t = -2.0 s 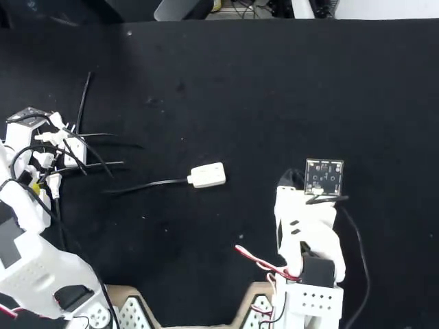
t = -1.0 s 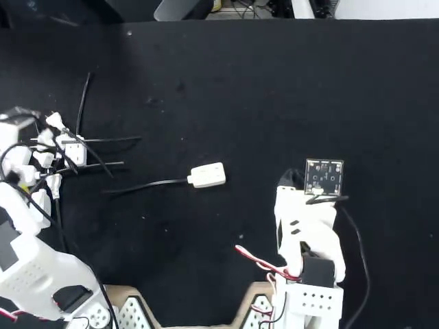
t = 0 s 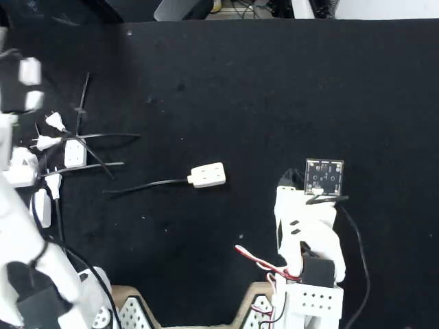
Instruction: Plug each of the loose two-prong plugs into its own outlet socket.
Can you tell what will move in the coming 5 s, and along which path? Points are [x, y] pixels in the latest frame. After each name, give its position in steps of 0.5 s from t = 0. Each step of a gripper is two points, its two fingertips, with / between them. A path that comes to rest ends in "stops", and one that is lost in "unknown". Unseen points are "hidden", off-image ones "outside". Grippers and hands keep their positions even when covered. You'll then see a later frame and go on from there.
white two-prong plug with black cord: [30, 71] [168, 129] [264, 189] [271, 200] [265, 202] [263, 204] hidden hidden [252, 195] hidden [266, 195]
left gripper: [32, 82]/[25, 73] [164, 140]/[158, 133] [254, 196]/[249, 188] [266, 208]/[259, 199] [201, 196]/[181, 187] [156, 181]/[124, 177] stops
right gripper: [290, 169]/[297, 170] [318, 167]/[324, 169] [341, 181]/[348, 184] [338, 203]/[345, 205] [307, 200]/[318, 200] [271, 190]/[291, 188] [256, 194]/[280, 192] [255, 200]/[272, 200] [250, 193]/[263, 193] [270, 143]/[283, 140] [256, 193]/[264, 184]

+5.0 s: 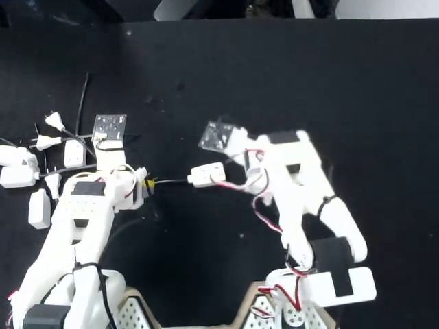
left gripper: [158, 178]/[123, 178] [158, 178]/[123, 177] [158, 177]/[123, 177] [158, 177]/[123, 177] [158, 176]/[123, 177] [158, 176]/[123, 176] [158, 174]/[121, 175] [154, 171]/[116, 174] [150, 167]/[111, 172] [156, 170]/[119, 172] [160, 171]/[121, 172]
right gripper: [256, 193]/[264, 184] [254, 190]/[263, 182] [252, 187]/[262, 180] [251, 189]/[261, 182] [250, 198]/[260, 191] [249, 202]/[259, 195] [249, 199]/[259, 193] [214, 200]/[222, 192] [179, 201]/[185, 192] [167, 210]/[173, 201] [164, 216]/[171, 206]

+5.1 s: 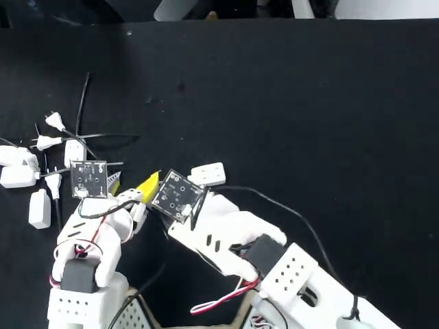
white two-prong plug with black cord: hidden hidden hidden hidden hidden hidden hidden [227, 186] [219, 174] [223, 173] [252, 192]
left gripper: [160, 171]/[121, 172] [162, 173]/[122, 174] [156, 171]/[115, 172] [157, 175]/[117, 175] [157, 179]/[118, 178] [157, 183]/[120, 182] [160, 184]/[123, 183] [163, 185]/[126, 184] [163, 185]/[126, 184] [165, 184]/[129, 182] [177, 177]/[143, 175]
right gripper: [163, 217]/[170, 207] [173, 212]/[180, 202] [203, 184]/[213, 176] [209, 181]/[219, 175] [216, 179]/[226, 173] [222, 176]/[233, 171] [221, 180]/[232, 176] [219, 184]/[230, 179] [212, 174]/[223, 169] [216, 173]/[228, 168] [247, 189]/[258, 185]

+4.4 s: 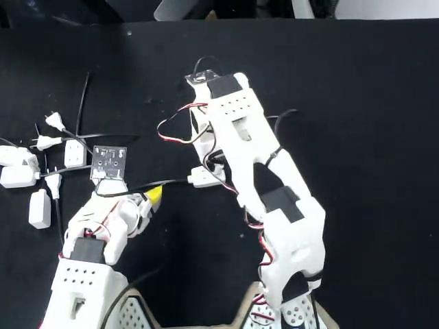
white two-prong plug with black cord: [217, 169] [246, 188] [276, 207] [306, 226] [305, 227] [304, 227] [301, 226] [294, 225] [290, 224] [288, 223] [277, 212]
white outlet socket with black cord: [207, 175] [207, 175] [207, 175] [207, 175] [208, 175] [213, 181] [222, 190] stops
left gripper: [163, 185]/[126, 184] [175, 178]/[140, 176] [187, 171]/[154, 169] [200, 164]/[168, 162] [197, 165]/[169, 162] [200, 171]/[174, 168] [197, 180]/[170, 176] [172, 179]/[145, 177] [159, 181]/[130, 180] [154, 187]/[123, 184] [153, 193]/[122, 190]
right gripper: [210, 170]/[222, 165] [241, 186]/[252, 181] [271, 201]/[283, 198] [302, 217]/[313, 214] [301, 217]/[312, 214] [300, 217]/[311, 215] [297, 217]/[308, 214] [289, 216]/[300, 213] [284, 216]/[296, 212] [281, 215]/[293, 211] [270, 206]/[281, 202]

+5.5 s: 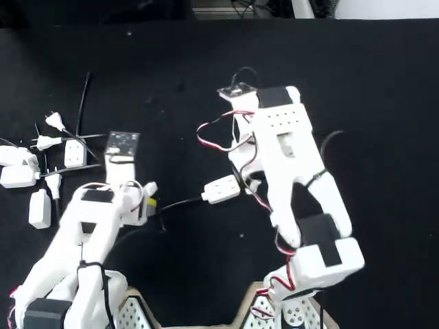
white two-prong plug with black cord: [252, 185] [233, 184] [226, 182] [231, 180] [232, 179] [231, 177] [234, 178] [238, 180] [233, 181] [228, 184] hidden
right gripper: [244, 183]/[256, 178] [226, 183]/[238, 178] [219, 182]/[231, 178] [224, 181]/[236, 176] [226, 179]/[237, 175] [224, 178]/[236, 173] [227, 179]/[238, 174] [231, 181]/[243, 176] [225, 182]/[238, 177] [210, 175]/[233, 168] [208, 178]/[226, 164]

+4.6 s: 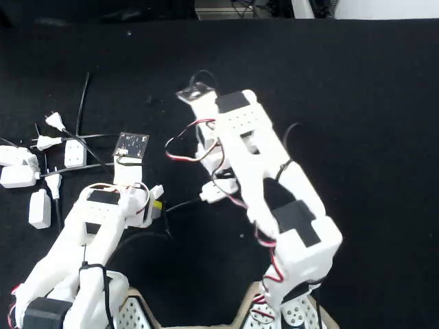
white outlet socket with black cord: [219, 190] [219, 190] [219, 190] [219, 190] [219, 190] [220, 190] [222, 187] [291, 143] [368, 135] hidden hidden
right gripper: [207, 173]/[232, 166] [208, 179]/[225, 163] [208, 184]/[218, 161] [216, 200]/[220, 175] [220, 205]/[220, 182] [222, 202]/[220, 182] [224, 196]/[221, 178] [291, 152]/[298, 137] [364, 141]/[380, 132] [389, 142]/[408, 136] [397, 139]/[420, 137]

